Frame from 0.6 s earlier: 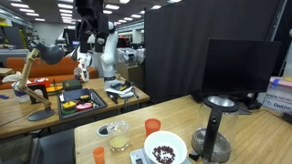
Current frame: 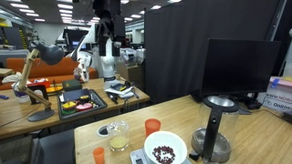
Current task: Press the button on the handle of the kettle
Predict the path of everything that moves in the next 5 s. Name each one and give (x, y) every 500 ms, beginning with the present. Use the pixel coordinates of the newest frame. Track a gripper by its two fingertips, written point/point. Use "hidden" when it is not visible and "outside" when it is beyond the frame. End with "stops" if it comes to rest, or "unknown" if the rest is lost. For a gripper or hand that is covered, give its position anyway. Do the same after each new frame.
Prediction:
black robot gripper: (102, 52)/(116, 56) (114, 57)/(126, 60) (127, 62)/(138, 65) (154, 70)/(166, 77) (177, 79)/(191, 89) (183, 82)/(196, 93) (197, 91)/(206, 102) (211, 99)/(217, 111) (216, 102)/(219, 109) (219, 104)/(220, 107) (209, 110)/(209, 112)

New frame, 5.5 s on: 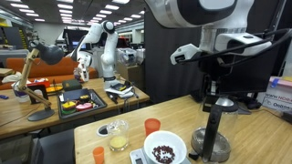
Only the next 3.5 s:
black and silver kettle lid: (221, 102) (221, 102) (221, 102) (221, 102) (221, 101) (222, 96) (223, 90) (223, 88)
black robot gripper: (207, 110)/(207, 112) (208, 113)/(208, 115) (212, 118)/(212, 120) (216, 116)/(217, 118) (218, 115)/(219, 118) (217, 115)/(218, 118) (217, 113)/(218, 115) (225, 104)/(226, 107)

